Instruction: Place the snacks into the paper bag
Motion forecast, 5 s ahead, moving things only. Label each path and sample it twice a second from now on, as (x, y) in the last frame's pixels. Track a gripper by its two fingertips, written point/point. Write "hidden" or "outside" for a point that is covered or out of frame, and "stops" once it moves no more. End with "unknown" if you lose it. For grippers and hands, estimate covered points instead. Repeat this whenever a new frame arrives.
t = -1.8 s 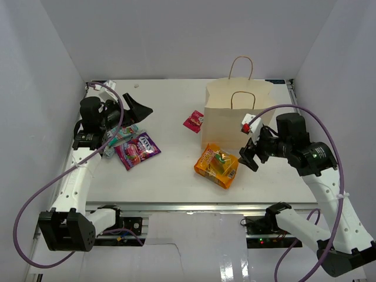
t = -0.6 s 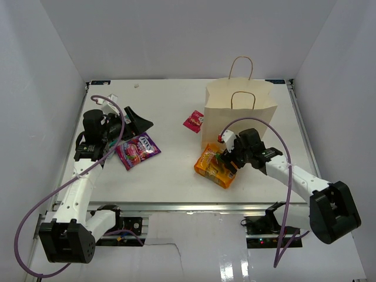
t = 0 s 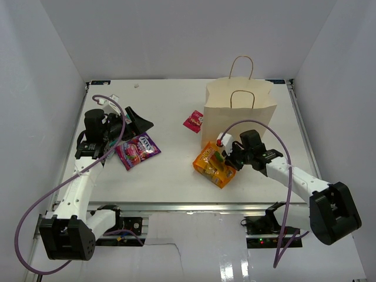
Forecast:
orange snack bag: (214, 165) (206, 167) (191, 129) (204, 69) (235, 100) hidden hidden hidden hidden hidden hidden
brown paper bag: (237, 114) (237, 114) (237, 114) (237, 114) (238, 120) stops
robot's left gripper: (140, 129)/(152, 124) (140, 129)/(152, 124) (140, 129)/(152, 124) (140, 129)/(152, 124) (140, 128)/(153, 123) (140, 128)/(153, 123) (141, 128)/(153, 123) (141, 129)/(154, 125) (148, 127)/(160, 122) (164, 124)/(177, 123) (178, 116)/(189, 117)
robot's right gripper: (225, 163)/(226, 163) (218, 169)/(218, 169) (196, 127)/(196, 126) (218, 42)/(219, 41) (246, 42)/(246, 42) (247, 57)/(247, 57) (241, 72)/(255, 55) (258, 78)/(268, 55) (259, 108)/(264, 88) (252, 82)/(264, 67) (252, 77)/(266, 62)

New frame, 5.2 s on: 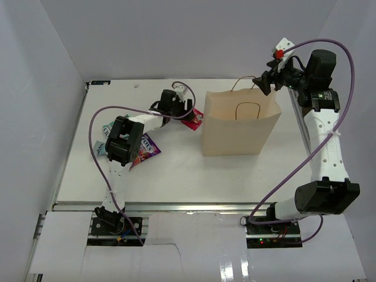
small red snack packet: (193, 119) (193, 119) (192, 122) (185, 124) (174, 120) (182, 82) (218, 83) (232, 101) hidden hidden hidden
robot's left gripper: (182, 114)/(194, 116) (185, 114)/(196, 116) (187, 118)/(193, 119) (181, 121)/(183, 121) (171, 118)/(173, 118) (175, 76)/(176, 76) (215, 75)/(216, 76) (226, 84)/(230, 87) (214, 73)/(227, 81) (111, 84)/(133, 80) (95, 106)/(114, 98)
robot's right gripper: (253, 79)/(267, 64) (256, 84)/(270, 71) (256, 85)/(270, 71) (257, 85)/(272, 71) (258, 84)/(272, 70) (258, 85)/(272, 72) (258, 88)/(273, 74) (259, 88)/(274, 74) (248, 79)/(261, 61) (173, 115)/(173, 96) (158, 164)/(153, 148)

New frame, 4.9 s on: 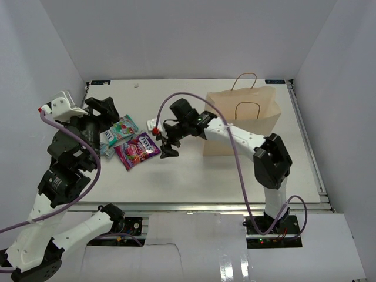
purple candy bag: (137, 151) (135, 151) (133, 152) (133, 153) (135, 154) (139, 140) (171, 104) (223, 78) (241, 80) (238, 98) hidden
robot's left gripper: (92, 105)/(111, 97) (100, 111)/(118, 103) (102, 115)/(120, 107) (108, 116)/(126, 108) (110, 116)/(127, 109) (108, 98)/(126, 94) (106, 90)/(127, 86) (122, 90)/(144, 88) (125, 96)/(146, 94) (129, 96)/(149, 94) (133, 111)/(149, 103)
robot's right gripper: (160, 157)/(156, 141) (150, 157)/(149, 142) (149, 156)/(147, 141) (147, 152)/(146, 148) (149, 152)/(149, 151) (146, 133)/(146, 132) (176, 98)/(176, 97) (228, 66)/(229, 65) (248, 71)/(248, 69) (245, 87)/(248, 78) (241, 78)/(248, 63)

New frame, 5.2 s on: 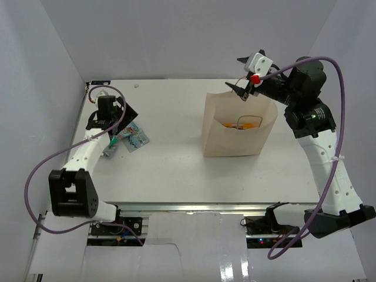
teal candy bag: (120, 130) (120, 130) (121, 130) (127, 119) (144, 85) (207, 81) (232, 95) (232, 123) (234, 127) stops
robot's left gripper: (124, 125)/(136, 114) (103, 132)/(114, 119) (106, 140)/(116, 131) (113, 133)/(115, 131) (130, 91)/(131, 89) (196, 77)/(197, 78) (223, 83)/(225, 84) (222, 70)/(230, 74) (128, 78)/(147, 77) (106, 100)/(126, 95) (109, 111)/(127, 105)
robot's right gripper: (225, 82)/(236, 60) (205, 120)/(209, 101) (203, 120)/(207, 103) (203, 116)/(207, 97) (213, 85)/(223, 66) (249, 49)/(268, 34) (256, 46)/(277, 33) (252, 49)/(271, 34) (183, 76)/(191, 61) (141, 146)/(152, 137) (136, 143)/(151, 137)

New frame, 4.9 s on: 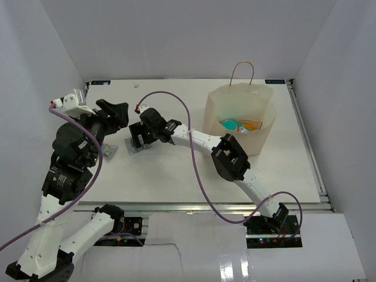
silver-blue snack packet: (137, 143) (137, 143) (132, 145) (132, 147) (137, 148) (143, 140) (143, 126) (188, 95) (230, 97) (245, 123) (246, 127)
robot's left gripper: (108, 108)/(126, 103) (111, 116)/(128, 110) (107, 120)/(124, 114) (108, 123)/(125, 116) (115, 130)/(132, 124) (116, 124)/(133, 118) (111, 110)/(128, 103) (123, 101)/(140, 96) (135, 108)/(151, 102) (123, 129)/(136, 117) (98, 159)/(107, 144)
robot's right gripper: (135, 143)/(150, 137) (135, 143)/(150, 136) (132, 152)/(144, 144) (142, 148)/(143, 147) (148, 147)/(148, 147) (151, 140)/(151, 140) (156, 121)/(156, 121) (203, 90)/(203, 89) (250, 97)/(250, 97) (245, 102)/(264, 86) (243, 97)/(260, 81)

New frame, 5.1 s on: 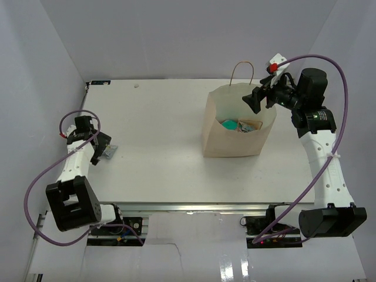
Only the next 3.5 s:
silver-blue snack packet: (105, 150) (105, 150) (107, 146) (169, 92) (213, 97) (230, 124) hidden hidden
robot's left gripper: (98, 160)/(107, 144) (102, 157)/(106, 149) (107, 148)/(107, 147) (156, 92)/(156, 92) (223, 88)/(223, 88) (229, 86)/(239, 89) (166, 70)/(185, 72) (152, 85)/(171, 85)
robot's right gripper: (243, 97)/(259, 82) (245, 97)/(262, 82) (245, 97)/(262, 82) (245, 94)/(262, 80) (257, 91)/(276, 80) (260, 92)/(280, 83) (278, 89)/(300, 87) (294, 95)/(320, 95)

